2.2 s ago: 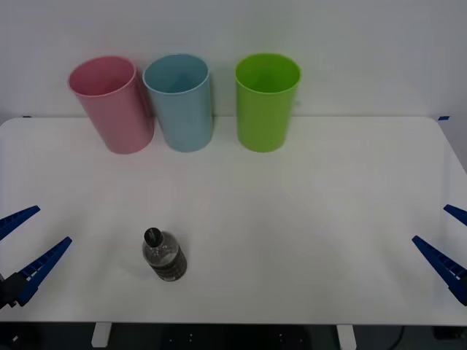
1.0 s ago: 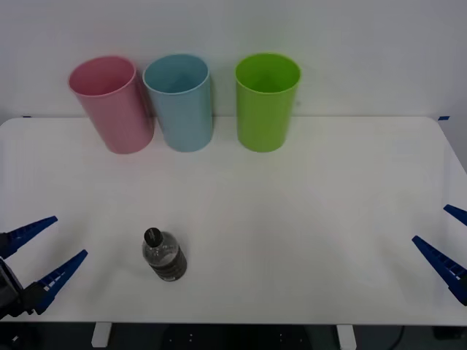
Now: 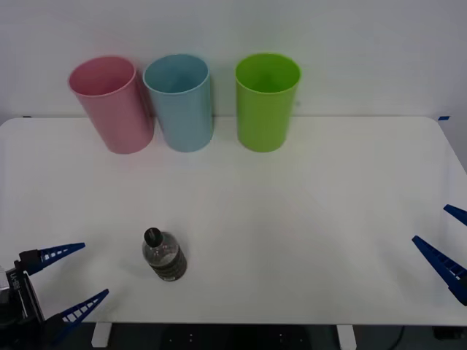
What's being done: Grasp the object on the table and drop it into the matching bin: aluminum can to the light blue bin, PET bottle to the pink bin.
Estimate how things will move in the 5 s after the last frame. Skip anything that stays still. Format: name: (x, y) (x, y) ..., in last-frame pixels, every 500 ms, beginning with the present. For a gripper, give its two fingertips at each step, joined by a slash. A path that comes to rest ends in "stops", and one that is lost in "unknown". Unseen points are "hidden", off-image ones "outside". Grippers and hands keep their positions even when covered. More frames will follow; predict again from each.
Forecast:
clear PET bottle with black cap: (166, 256) (166, 256) (166, 256) (165, 256) (164, 256) (163, 256) (157, 251) (139, 233) (105, 209) (68, 172) (55, 131)
robot's left gripper: (106, 288)/(84, 246) (130, 286)/(112, 246) (152, 281)/(133, 242) (170, 276)/(151, 238) (182, 272)/(162, 234) (178, 264)/(165, 240) (171, 252)/(167, 246) (152, 234)/(148, 229) (118, 207)/(112, 203) (78, 173)/(71, 170) (68, 121)/(61, 120)

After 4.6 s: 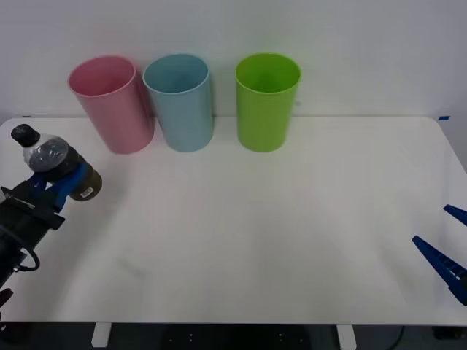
clear PET bottle with black cap: (61, 164) (53, 123) (46, 82) (48, 52) (65, 42) (82, 33) (88, 38) (111, 81) (122, 109) stops
robot's left gripper: (73, 163)/(66, 161) (66, 111)/(59, 111) (50, 73)/(43, 73) (54, 46)/(46, 46) (71, 37)/(64, 36) (87, 31)/(80, 30) (90, 29)/(83, 29) (104, 31)/(70, 28) (110, 41)/(69, 38) (97, 59)/(59, 57) (76, 97)/(40, 91)

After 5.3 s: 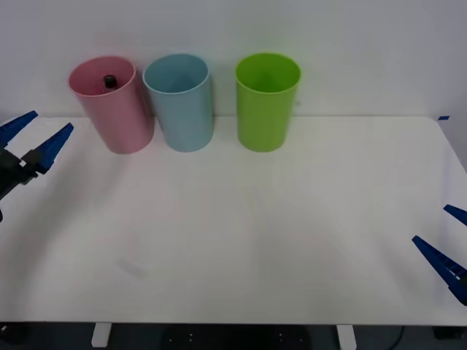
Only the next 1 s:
robot's left gripper: (66, 125)/(33, 114) (39, 180)/(9, 158) (18, 227)/outside

